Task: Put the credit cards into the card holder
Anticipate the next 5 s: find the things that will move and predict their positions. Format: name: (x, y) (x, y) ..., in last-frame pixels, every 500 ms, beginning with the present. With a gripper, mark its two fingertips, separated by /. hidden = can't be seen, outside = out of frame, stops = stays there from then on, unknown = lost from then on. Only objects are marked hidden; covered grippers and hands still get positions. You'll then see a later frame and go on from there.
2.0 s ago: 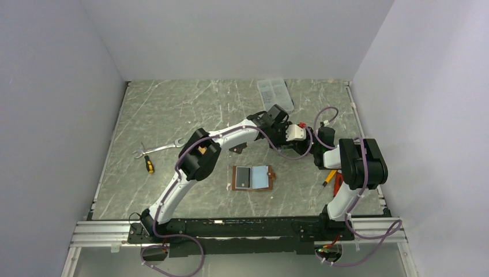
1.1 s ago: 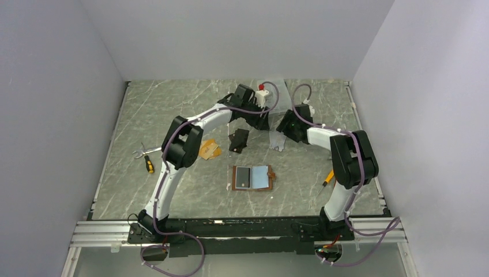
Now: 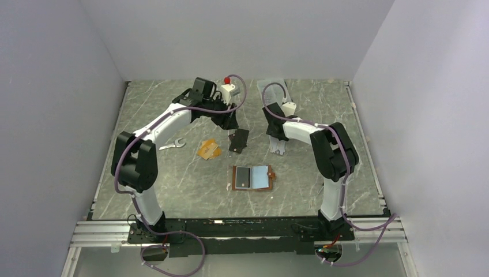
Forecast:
brown card holder: (252, 178) (252, 178) (252, 178) (251, 180) (250, 185) (249, 190) stops
silver credit card: (277, 145) (278, 150) (279, 156) (276, 157) (272, 157) (267, 157) stops
robot's left gripper: (231, 121)/(238, 127) (232, 131)/(238, 138) (250, 147)/(255, 155) (253, 159)/(257, 169) (247, 167)/(250, 176) (245, 136)/(250, 145) (249, 141)/(254, 149) (256, 139)/(260, 147) (255, 147)/(258, 156) stops
robot's right gripper: (274, 134)/(284, 137) (273, 141)/(285, 146) (287, 144)/(300, 151) (287, 150)/(299, 158) (279, 148)/(289, 156) (268, 149)/(277, 156) (270, 147)/(278, 155) (271, 148)/(276, 155) (271, 148)/(276, 155) (275, 152)/(280, 159) (272, 150)/(277, 156)

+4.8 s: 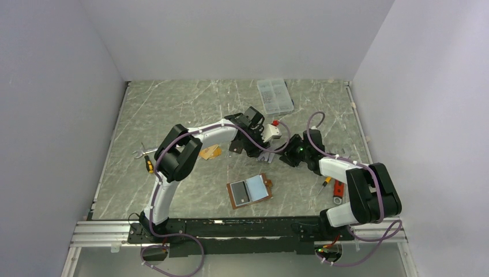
silver credit card: (265, 155) (264, 155) (262, 151) (258, 146) (252, 143) (245, 140) (242, 139) (240, 139) (249, 150) (261, 164) hidden
robot's left gripper: (256, 148)/(258, 157) (256, 148)/(258, 157) (255, 148)/(258, 156) (238, 121)/(247, 135) (232, 136)/(237, 141) (237, 137)/(237, 139) (237, 138)/(237, 139) (237, 138)/(237, 138) (237, 139)/(236, 139) (244, 165)/(244, 170) (246, 199)/(245, 207)
robot's right gripper: (275, 151)/(280, 157) (266, 151)/(270, 156) (263, 154)/(264, 154) (265, 144)/(265, 144) (253, 147)/(253, 147) (246, 142)/(246, 142) (243, 142)/(243, 142) (240, 140)/(241, 140) (242, 138)/(243, 138) (262, 157)/(262, 157) (267, 179)/(267, 179)

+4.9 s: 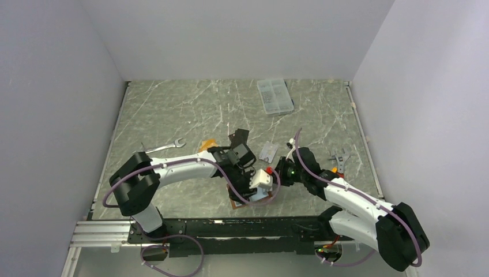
robot's left gripper: (246, 196)/(245, 204) (246, 196)/(244, 204) (240, 194)/(238, 202) (239, 176)/(239, 184) (234, 177)/(234, 185) stops

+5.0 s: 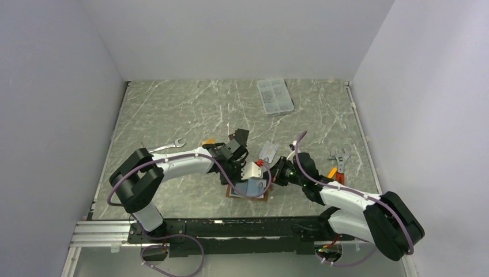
robot's right gripper: (261, 175)/(262, 175) (264, 164)/(264, 164) (253, 178)/(253, 178) (250, 184)/(250, 184) (252, 185)/(252, 185) (253, 190)/(253, 190) (255, 188)/(255, 188) (253, 190)/(254, 190) (252, 189)/(252, 189) (251, 186)/(251, 186) (254, 185)/(254, 185)

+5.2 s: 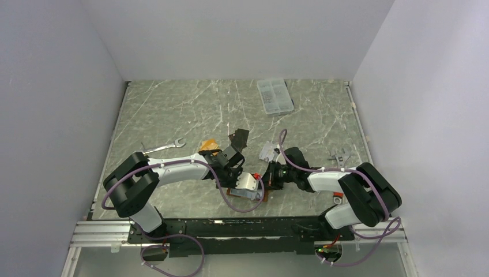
silver credit card: (255, 191) (254, 191) (254, 191) (254, 191) (253, 190) (250, 187) (246, 186) (244, 186) stops

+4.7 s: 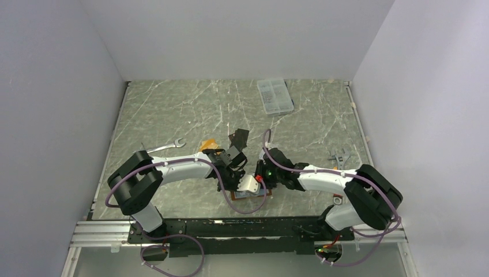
robot's left gripper: (233, 191)/(232, 191) (233, 190)/(232, 191) (232, 190)/(232, 191) (232, 190)/(232, 190) (231, 187)/(231, 188) (230, 183)/(230, 185) (227, 159)/(226, 173) (203, 120)/(211, 138) (211, 121)/(222, 135) (227, 130)/(236, 143) (228, 132)/(234, 148)
robot's right gripper: (250, 186)/(254, 186) (251, 184)/(253, 184) (255, 180)/(255, 180) (249, 181)/(249, 181) (251, 183)/(251, 183) (247, 188)/(247, 188) (253, 173)/(255, 174) (252, 138)/(264, 140) (247, 136)/(258, 139) (242, 130)/(250, 134) (245, 133)/(250, 137)

